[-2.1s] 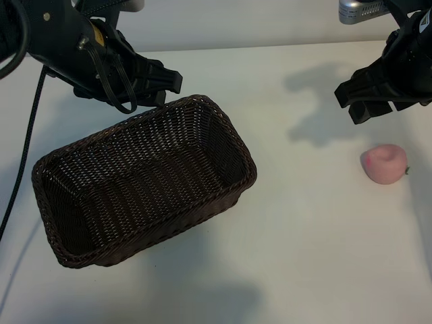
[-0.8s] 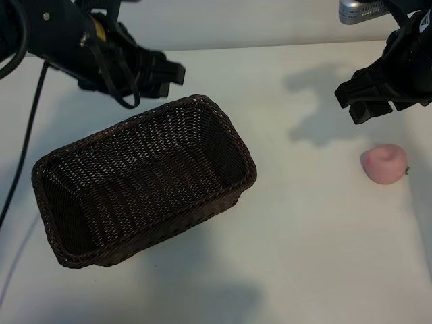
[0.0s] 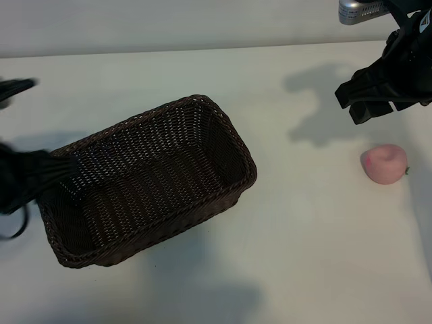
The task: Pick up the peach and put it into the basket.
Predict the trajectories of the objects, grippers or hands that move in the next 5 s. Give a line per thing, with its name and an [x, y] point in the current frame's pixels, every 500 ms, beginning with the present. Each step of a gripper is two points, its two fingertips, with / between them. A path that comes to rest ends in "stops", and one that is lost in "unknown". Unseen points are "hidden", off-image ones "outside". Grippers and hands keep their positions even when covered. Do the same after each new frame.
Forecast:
dark brown wicker basket: [144, 181] [144, 181] [144, 181] [144, 181] [144, 181] [147, 176] [150, 172] [158, 154] [167, 135] [197, 120] [226, 105]
left gripper: [51, 194]/[9, 211] [40, 207]/[6, 226] [57, 209]/[24, 229] [73, 210]/[42, 231] [89, 212]/[59, 234] [88, 208]/[64, 223] [88, 205]/[68, 213] [91, 189]/[71, 198] [95, 173]/[74, 183] [121, 148]/[100, 155] [147, 122]/[127, 127]

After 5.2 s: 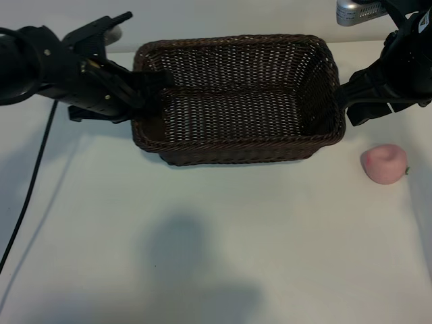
dark brown wicker basket: [238, 99] [246, 113] [246, 119] stops
left gripper: [158, 112]/[138, 115] [171, 122]/[151, 126] [173, 127]/[154, 131] [179, 123]/[147, 133] [155, 106]/[112, 118] [68, 91]/[39, 102] outside outside outside outside outside

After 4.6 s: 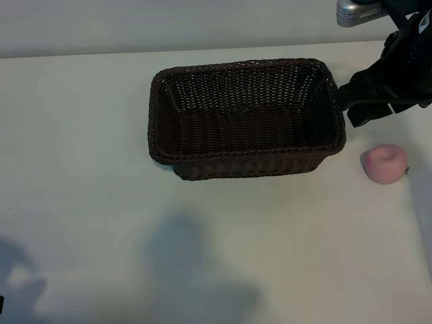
pink peach: [385, 164] [385, 164] [385, 164] [385, 164] [386, 164] [386, 165] [387, 160] [401, 126] [390, 79] [293, 118] [263, 128]
right gripper: [356, 126]/[398, 113] [355, 125]/[397, 111] [357, 125]/[400, 113] [364, 151]/[404, 144] [368, 155]/[406, 150] [366, 166]/[398, 162] [383, 161]/[393, 157] [403, 124]/[409, 123] [394, 76]/[401, 74] [297, 114]/[303, 112] [265, 127]/[272, 125]

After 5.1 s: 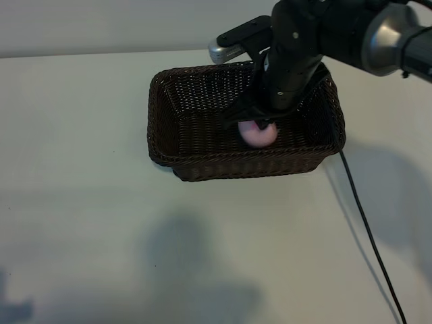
pink peach: [258, 130] [256, 131] [248, 144] stops
right gripper: [260, 129]/[267, 127] [255, 130]/[263, 128] [244, 122]/[285, 110] [329, 68]/[366, 59] outside outside outside outside outside outside outside

